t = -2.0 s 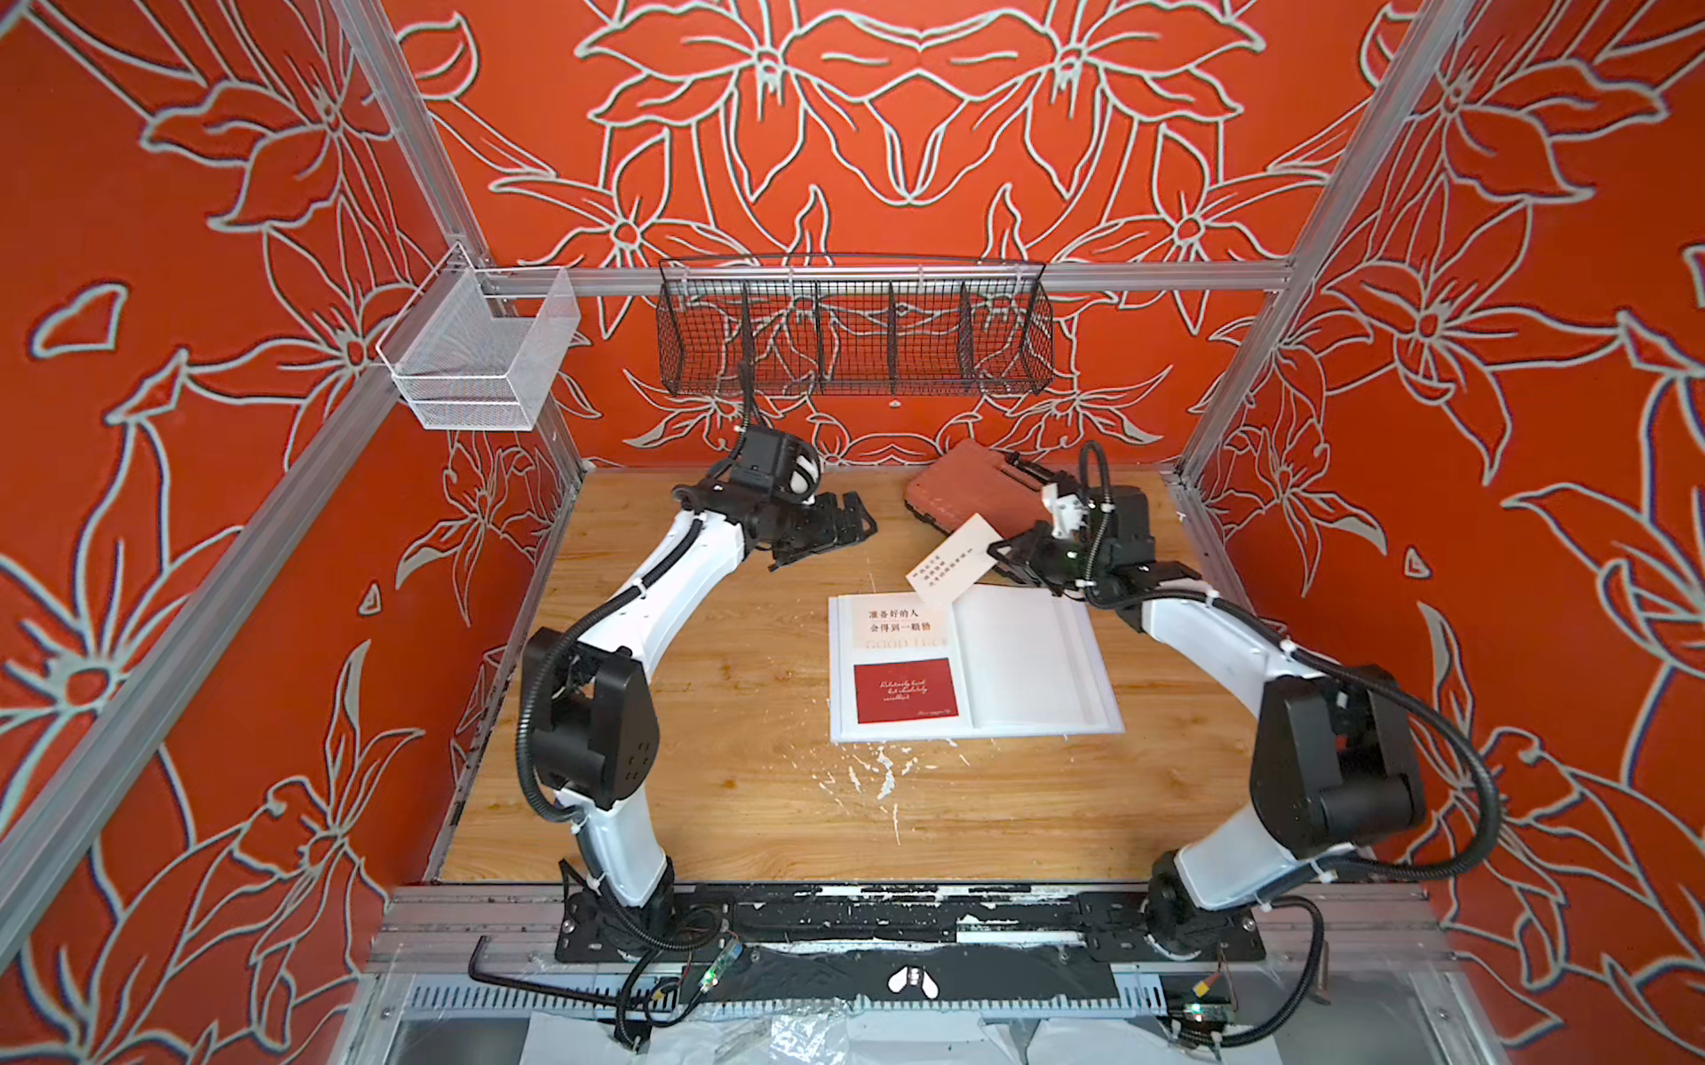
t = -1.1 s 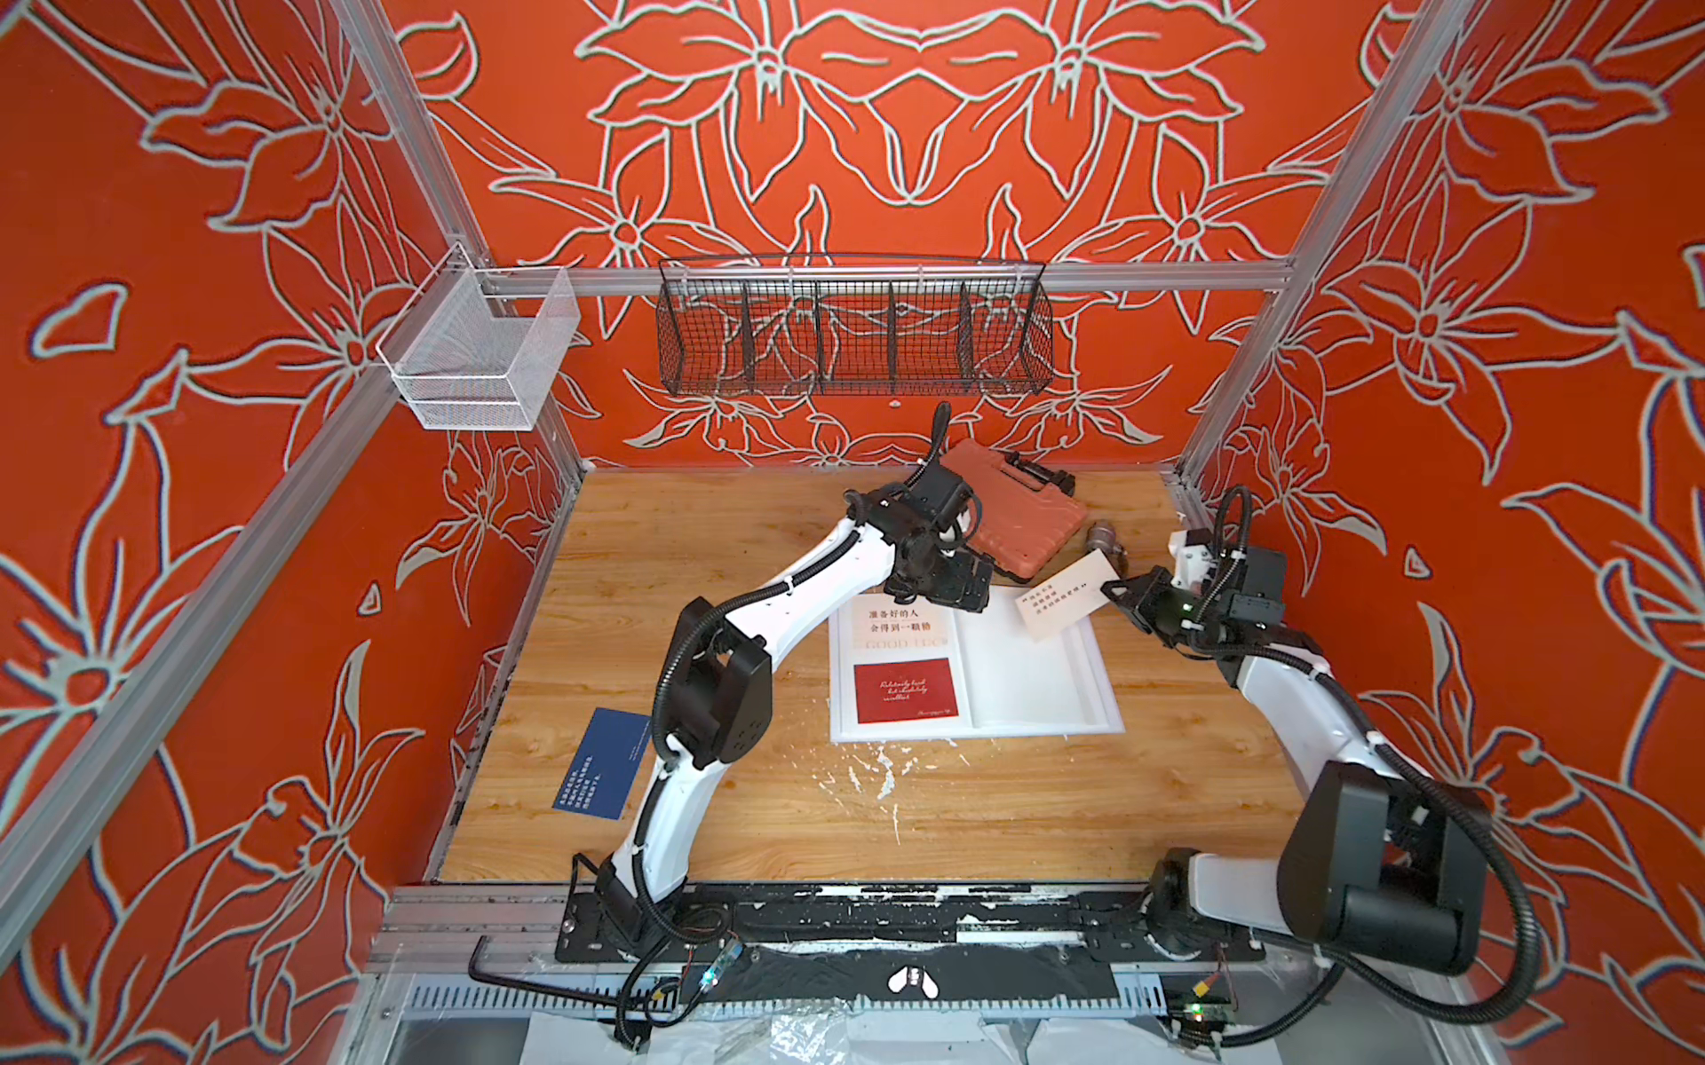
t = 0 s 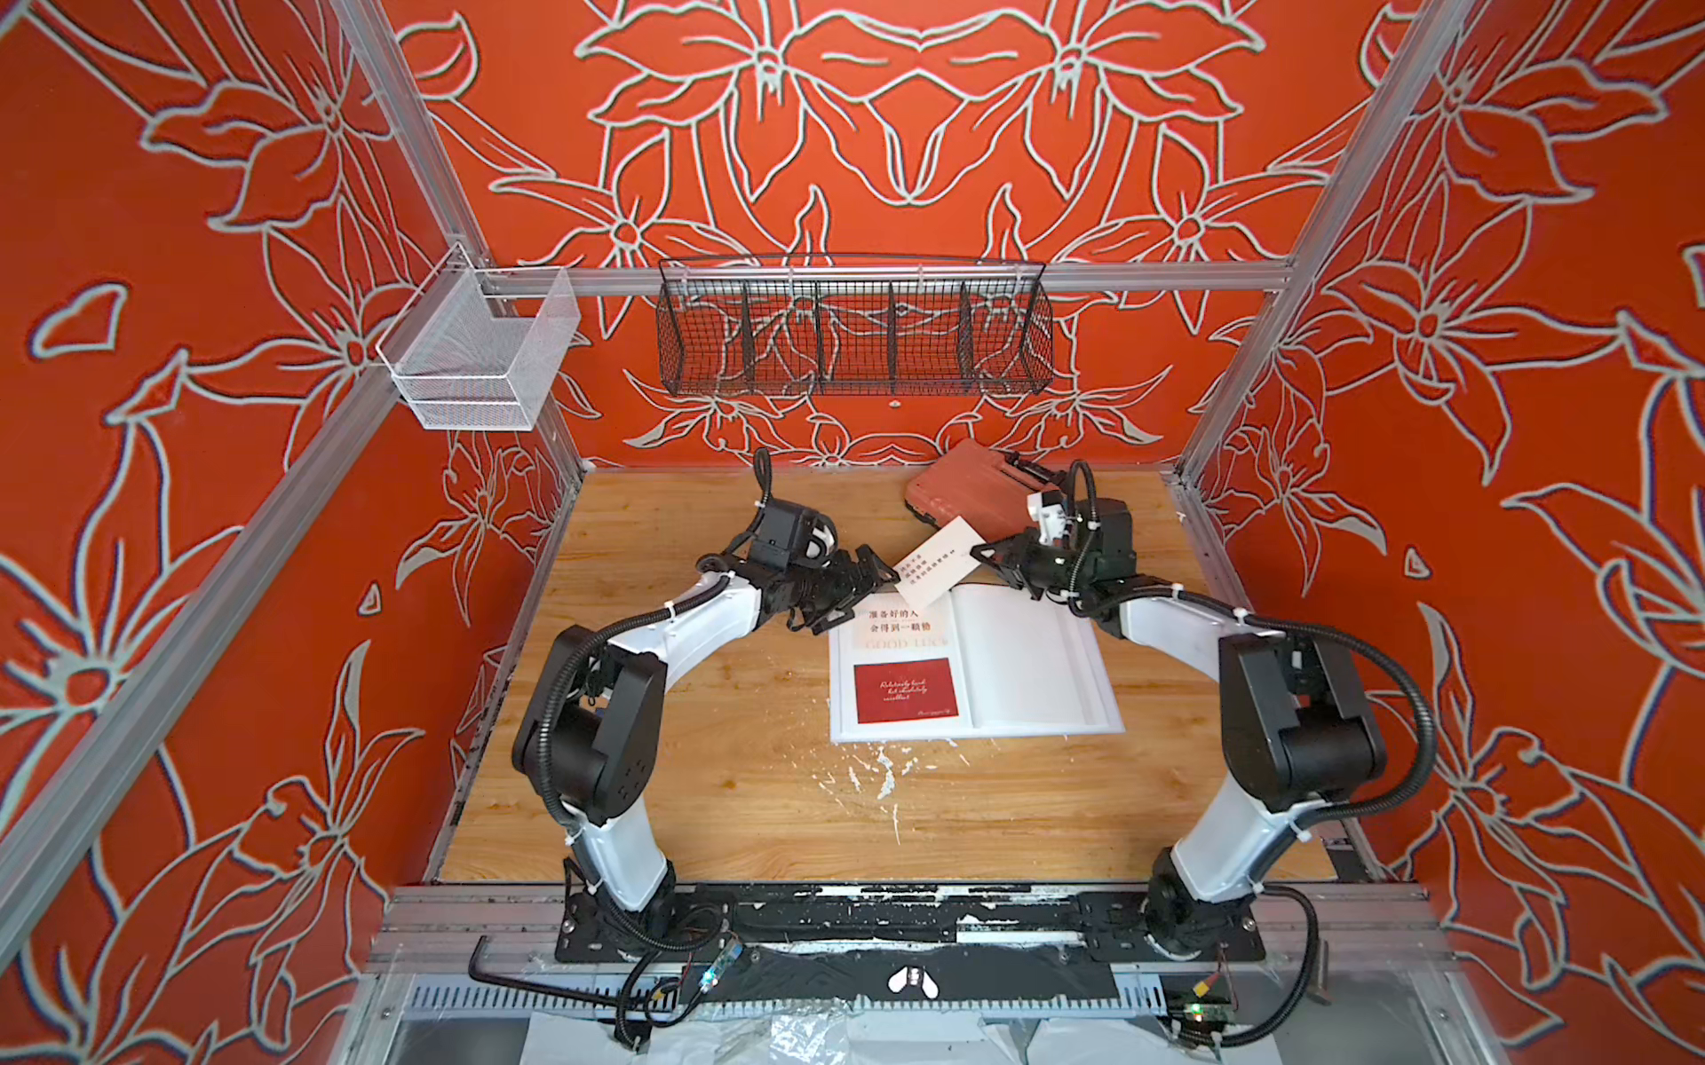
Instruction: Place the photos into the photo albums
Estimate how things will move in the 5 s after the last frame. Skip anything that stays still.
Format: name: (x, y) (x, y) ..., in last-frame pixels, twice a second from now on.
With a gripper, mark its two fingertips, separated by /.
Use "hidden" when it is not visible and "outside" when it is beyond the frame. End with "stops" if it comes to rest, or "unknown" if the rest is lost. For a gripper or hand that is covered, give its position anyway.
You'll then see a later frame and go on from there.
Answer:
cream photo card with small text: (938, 562) (871, 546) (818, 588) (801, 630) (794, 663) stops
left gripper: (852, 618)/(892, 572) (818, 612)/(858, 567) (778, 615)/(810, 580) (768, 632)/(800, 601) (765, 642)/(797, 615) (797, 620)/(828, 596) (863, 628)/(885, 607) (887, 642)/(908, 626) (884, 645)/(906, 629) (880, 650)/(901, 634) (850, 652)/(874, 631)
right gripper: (970, 548)/(975, 556) (898, 535)/(903, 543) (842, 564)/(847, 572) (827, 602)/(832, 610) (821, 631)/(847, 647) (850, 596)/(874, 612) (946, 596)/(972, 610) (988, 640)/(1033, 653) (977, 647)/(1023, 663) (974, 645)/(1018, 658) (950, 616)/(982, 627)

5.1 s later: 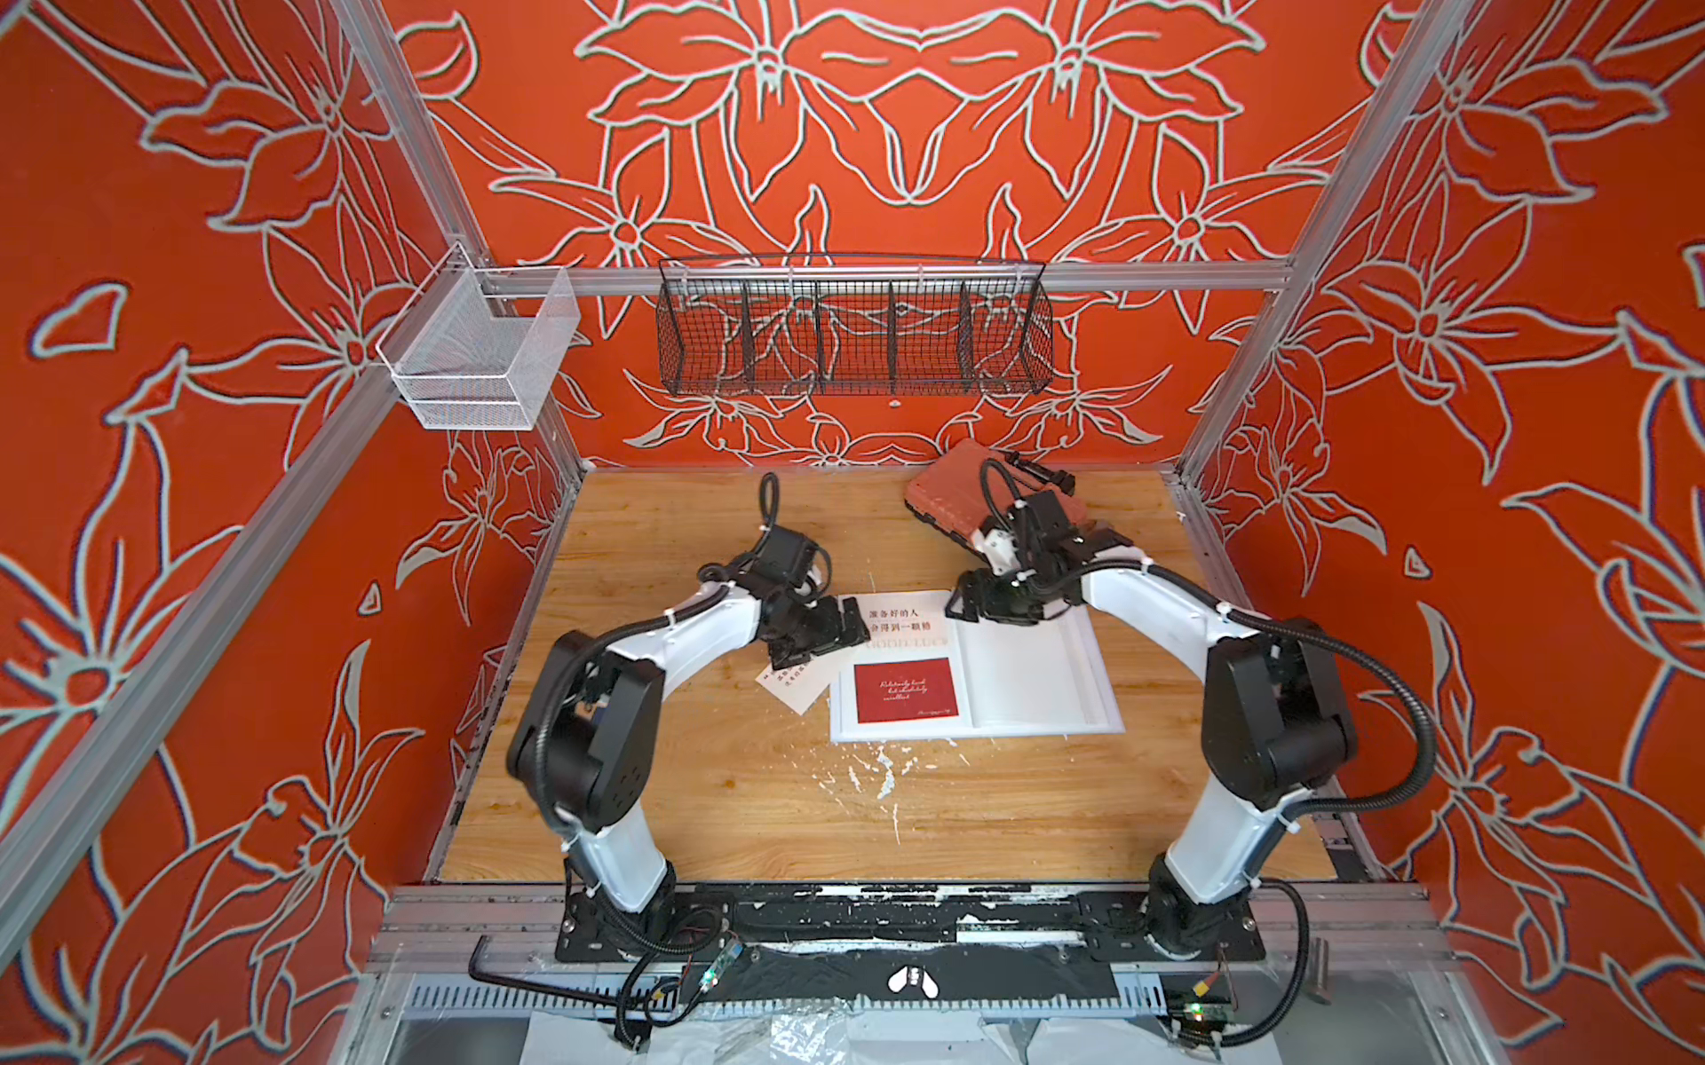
cream photo card with small text: (802, 666) (802, 666) (802, 666) (805, 660) (805, 655) (818, 624) (825, 580) (821, 578) (824, 572) (849, 594) (908, 660)
left gripper: (844, 652)/(869, 631) (764, 679)/(807, 639) (762, 682)/(807, 639) (762, 682)/(807, 639) (762, 682)/(807, 639) (769, 652)/(805, 609) (786, 628)/(812, 583) (799, 599)/(810, 581) (808, 586)/(814, 574) (835, 606)/(841, 594) (892, 668)/(898, 655)
right gripper: (946, 610)/(975, 620) (848, 623)/(880, 631) (836, 634)/(871, 644) (834, 631)/(863, 642) (834, 636)/(844, 644) (844, 606)/(852, 614) (849, 570)/(857, 578) (848, 572)/(856, 580) (856, 572)/(873, 588) (902, 585)/(927, 604) (999, 615)/(1028, 628)

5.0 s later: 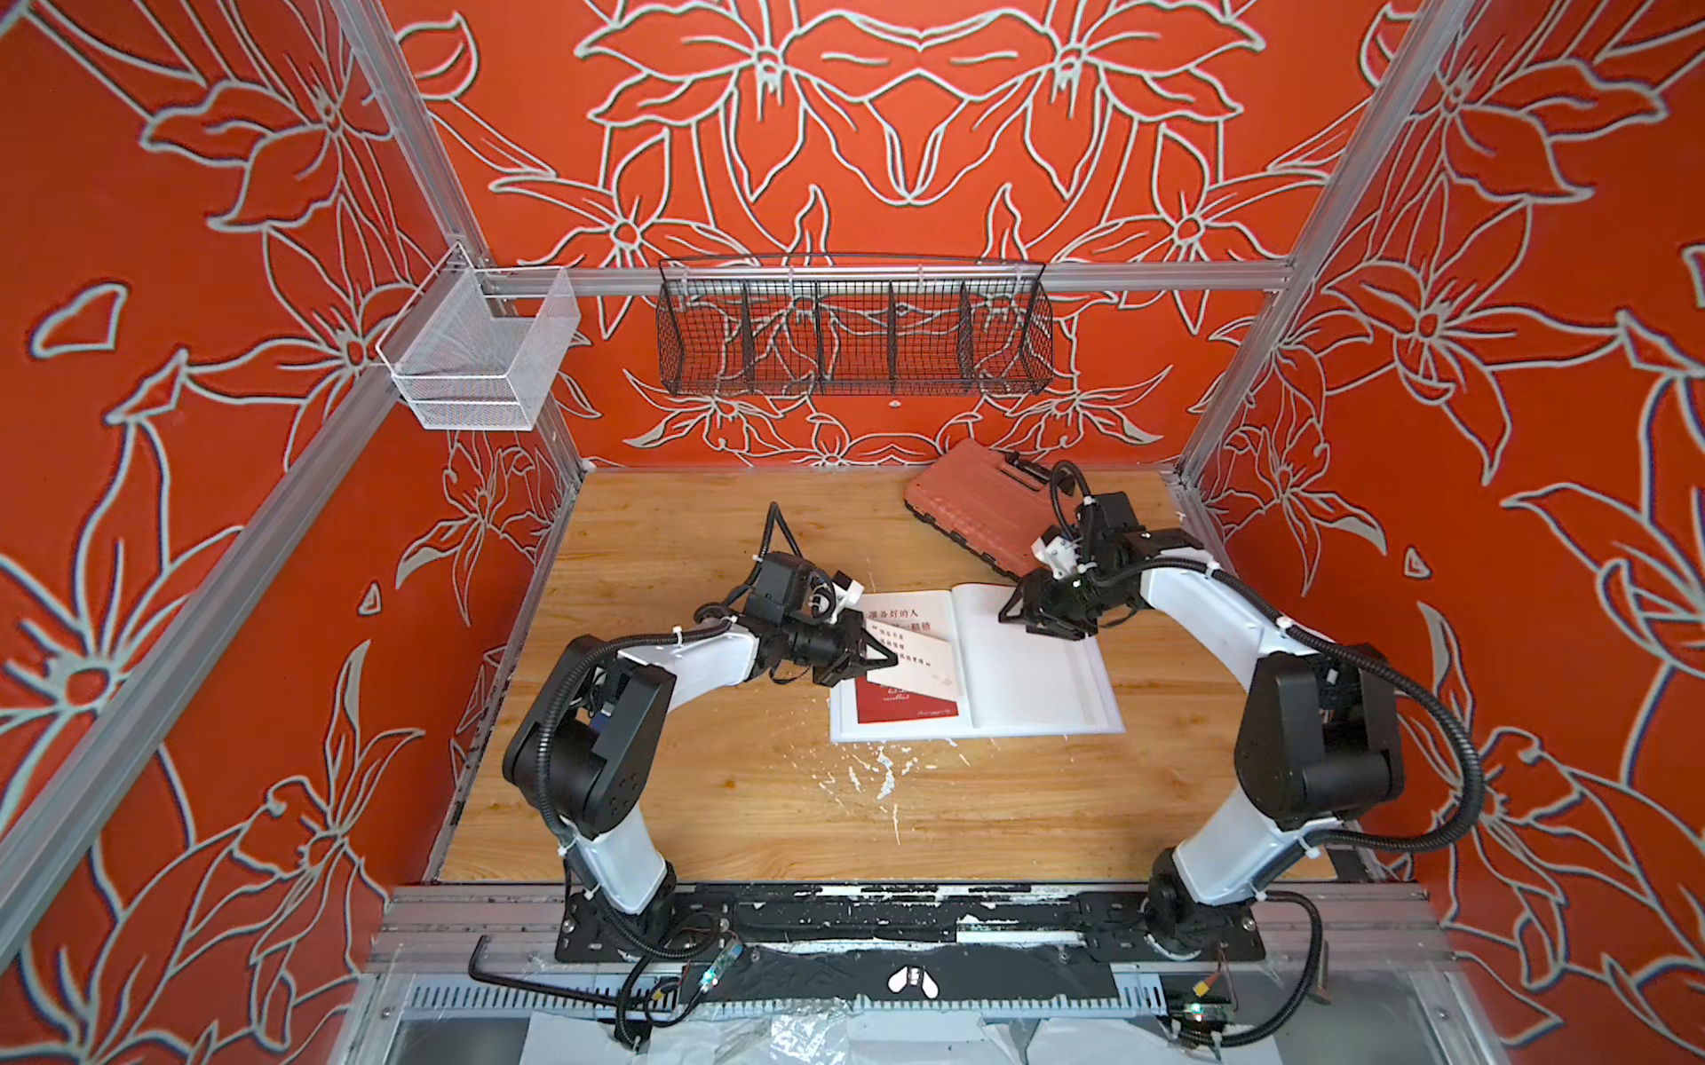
cream photo card with small text: (908, 660) (922, 682) (926, 683) (929, 680) (926, 684) (922, 689) (927, 685) (930, 678) (931, 681) stops
left gripper: (892, 668)/(898, 655) (907, 690)/(912, 679) (912, 689)/(917, 678) (916, 688)/(921, 677) (911, 692)/(916, 682) (907, 697)/(912, 686) (911, 693)/(916, 682) (915, 686)/(921, 676) (916, 689)/(922, 679) stops
right gripper: (999, 615)/(1028, 628) (1010, 666)/(1035, 676) (1021, 676)/(1042, 684) stops

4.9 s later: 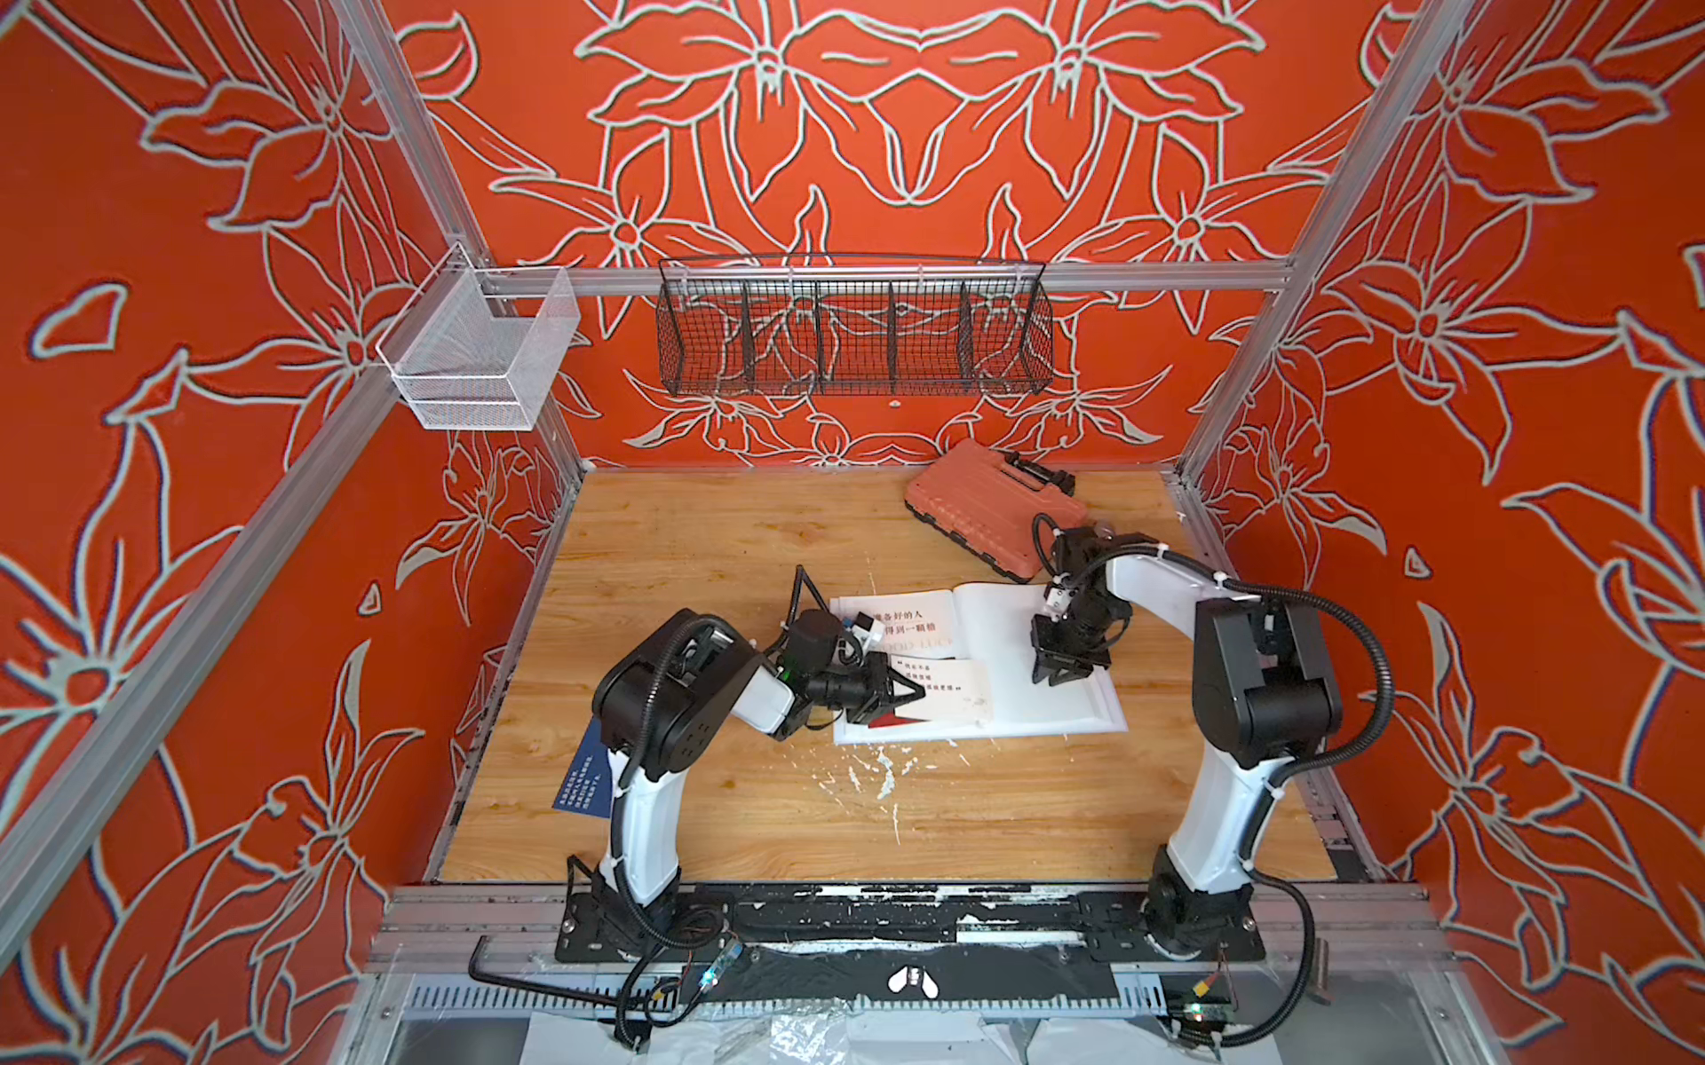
cream photo card with small text: (938, 690) (940, 690) (947, 688) (956, 686) (970, 685) (978, 684) (984, 684) (988, 684) (1002, 684) (1012, 684) (1020, 682)
left gripper: (922, 698)/(927, 690) (924, 700)/(930, 690) (931, 699)/(936, 688) (940, 696)/(946, 686) (954, 693)/(959, 683) (962, 691)/(968, 681) (968, 690)/(973, 679) (972, 687)/(980, 676) (988, 692)/(996, 682) (1010, 692)/(1018, 682) (1018, 695)/(1026, 684)
right gripper: (1031, 676)/(1050, 684) (1028, 679)/(1050, 684) (1033, 661)/(1066, 671) (1037, 650)/(1078, 664) stops

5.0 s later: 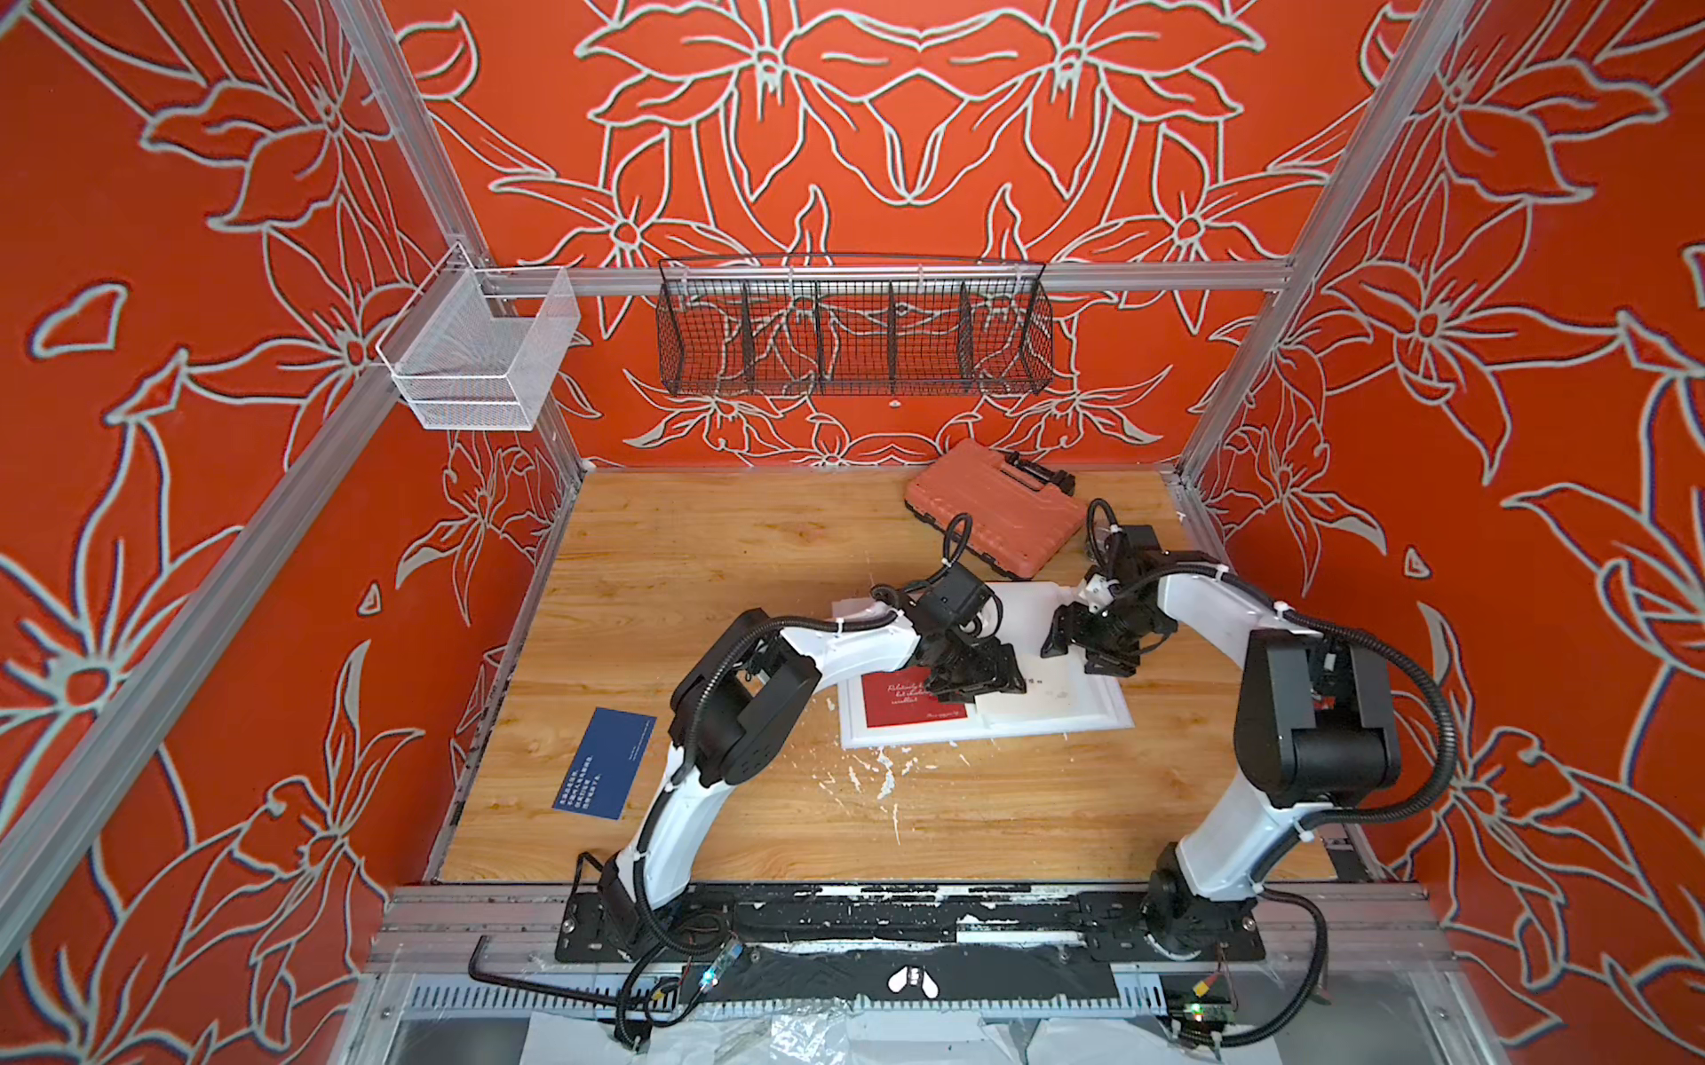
left gripper: (1018, 695)/(1026, 684) (1012, 699)/(1020, 688) (1019, 696)/(1027, 685) (1012, 699)/(1020, 688) (964, 676)/(978, 660) (754, 684)/(797, 650) (647, 727)/(674, 679) (626, 753)/(677, 674) (620, 757)/(666, 681) (614, 760)/(656, 688) (605, 767)/(639, 702)
right gripper: (1042, 652)/(1084, 671) (1047, 650)/(1090, 669) (1050, 649)/(1093, 667) (1050, 644)/(1094, 662) (1052, 628)/(1100, 644) (983, 615)/(1020, 626) (938, 602)/(972, 612) stops

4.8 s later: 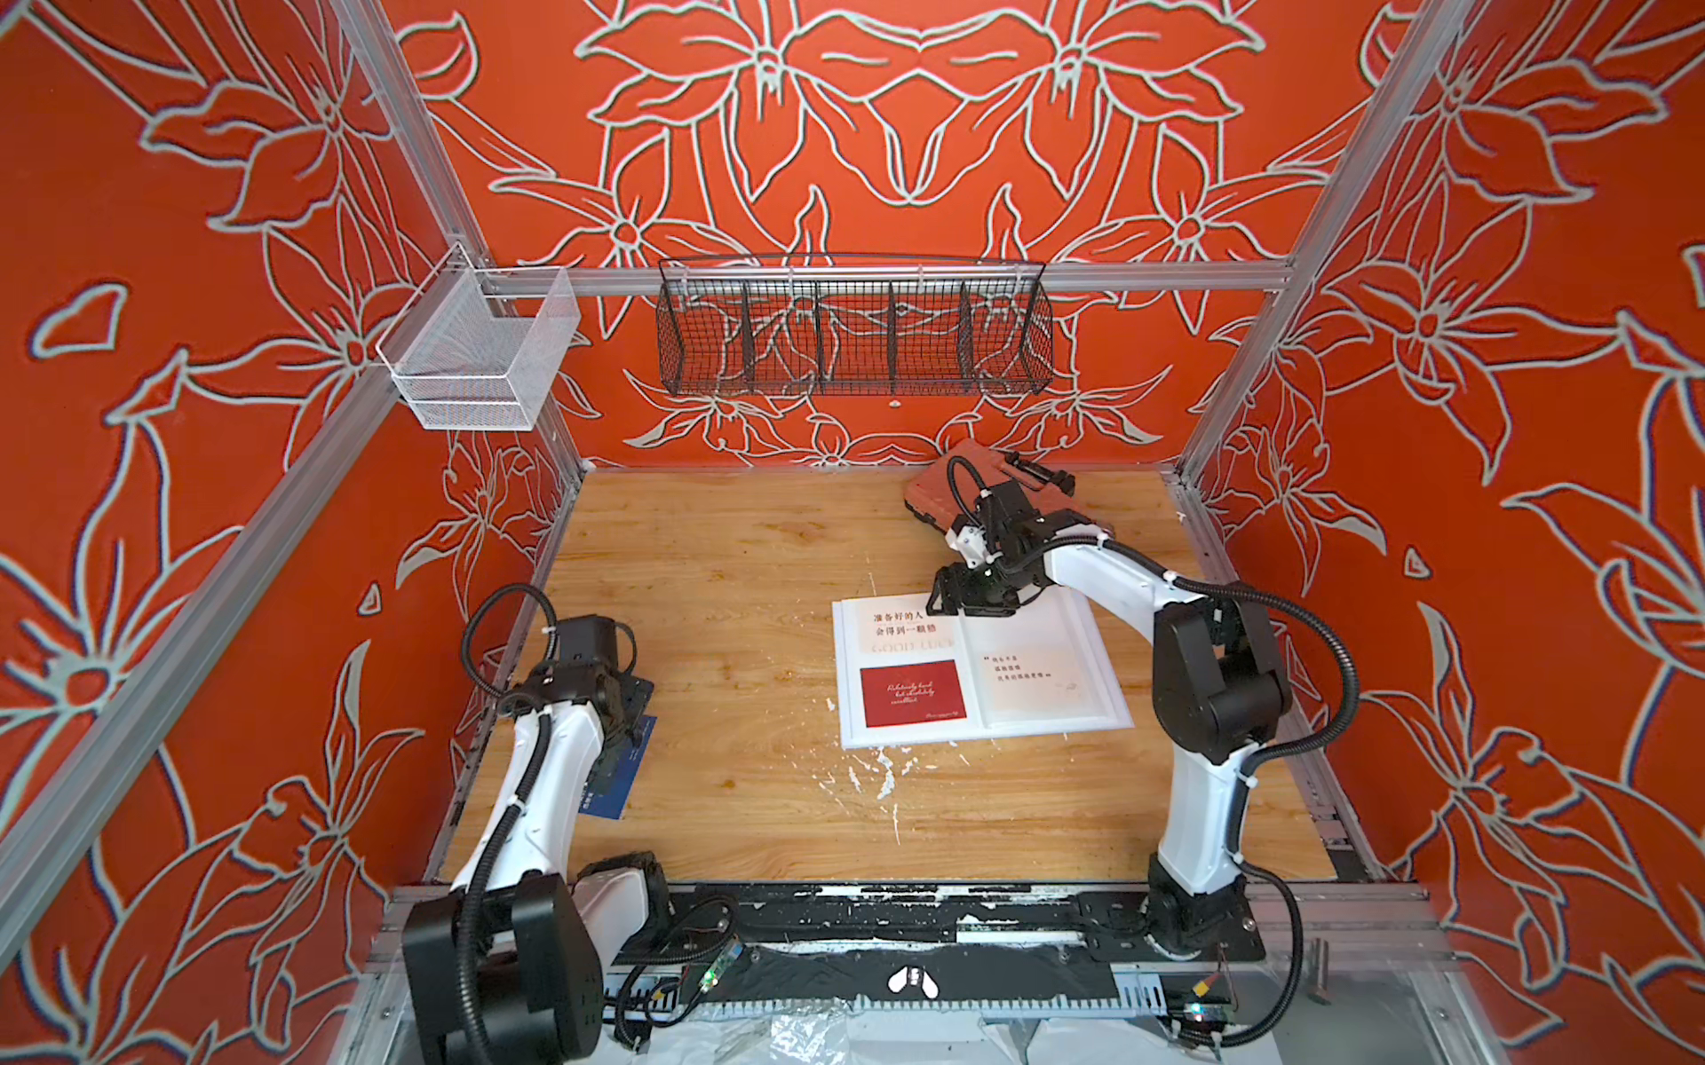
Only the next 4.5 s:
blue photo card: (605, 761) (605, 761) (605, 760) (622, 730) (667, 697) (724, 673) (753, 664) (765, 662) stops
left gripper: (610, 761)/(650, 692) (598, 775)/(623, 716) (579, 779)/(597, 730) (571, 756)/(602, 685) (602, 733)/(639, 644) (657, 708)/(697, 625) (685, 695)/(726, 623) (695, 692)/(732, 626) (704, 688)/(738, 626) (711, 683)/(746, 620)
right gripper: (927, 607)/(962, 615) (927, 592)/(962, 600) (929, 583)/(963, 591) (930, 578)/(964, 586) (919, 574)/(953, 581) (889, 569)/(925, 576) (853, 585)/(889, 590) (820, 614)/(851, 619) (797, 632)/(826, 637) (791, 633)/(818, 638)

